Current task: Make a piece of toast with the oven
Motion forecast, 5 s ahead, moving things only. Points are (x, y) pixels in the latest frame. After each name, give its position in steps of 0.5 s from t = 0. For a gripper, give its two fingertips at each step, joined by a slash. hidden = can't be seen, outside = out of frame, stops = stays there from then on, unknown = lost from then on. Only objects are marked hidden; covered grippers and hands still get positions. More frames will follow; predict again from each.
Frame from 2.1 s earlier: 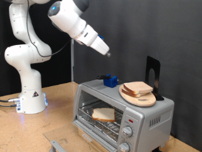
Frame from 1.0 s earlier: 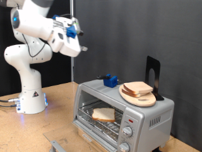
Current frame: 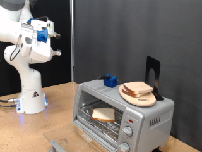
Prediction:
glass oven door with handle: (78, 143) (78, 143) (78, 143) (78, 143) (78, 143) (78, 143) (78, 143) (78, 143) (78, 143) (79, 140) (82, 132)
gripper: (61, 52)/(60, 39) (53, 58)/(54, 40) (47, 64)/(50, 45) (34, 80)/(42, 62) (27, 93)/(37, 75) (23, 111)/(35, 93) (27, 130)/(41, 114) (35, 142)/(47, 125) (47, 141)/(57, 124) (57, 135)/(65, 118) (62, 118)/(66, 99)

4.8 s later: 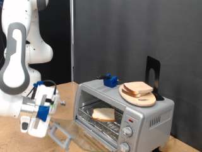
glass oven door with handle: (80, 135) (85, 126) (92, 120) (98, 117) stops
gripper: (59, 124)/(65, 105) (66, 109)/(70, 90) (78, 97)/(81, 78) (85, 92)/(89, 74) (72, 96)/(78, 78) (65, 92)/(71, 74) (61, 105)/(69, 86) (60, 106)/(67, 86) (56, 106)/(58, 85) (51, 117)/(54, 96) (56, 137)/(62, 114)

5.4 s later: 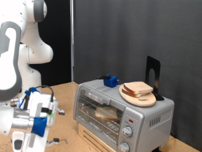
gripper: (59, 138)/(64, 115) outside/(78, 129) outside/(85, 134) outside/(109, 140) outside/(111, 141) outside/(116, 142) outside/(122, 140) outside/(125, 139) outside/(125, 141) (123, 151)/(124, 146) (124, 150)/(124, 147)

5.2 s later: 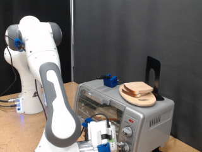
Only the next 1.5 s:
gripper: (124, 149)/(124, 147) (124, 150)/(123, 147) (119, 151)/(119, 149) outside/(105, 141)

